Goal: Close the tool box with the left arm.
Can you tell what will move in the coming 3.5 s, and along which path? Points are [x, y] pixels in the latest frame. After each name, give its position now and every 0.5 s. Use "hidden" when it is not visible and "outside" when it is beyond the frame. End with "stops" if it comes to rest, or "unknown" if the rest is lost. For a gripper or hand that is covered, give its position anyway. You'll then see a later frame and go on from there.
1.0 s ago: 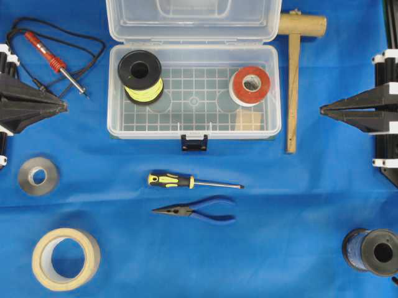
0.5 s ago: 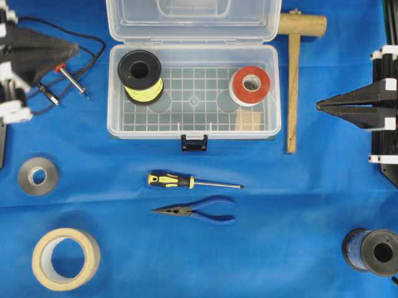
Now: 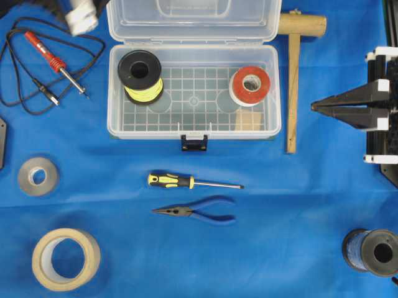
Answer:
clear plastic tool box: [194, 67] [194, 67] [194, 67] [194, 67] [195, 73] [195, 79] [195, 83] [195, 85]
robot's left gripper: outside outside outside outside outside [176, 99] [157, 140] [70, 105]

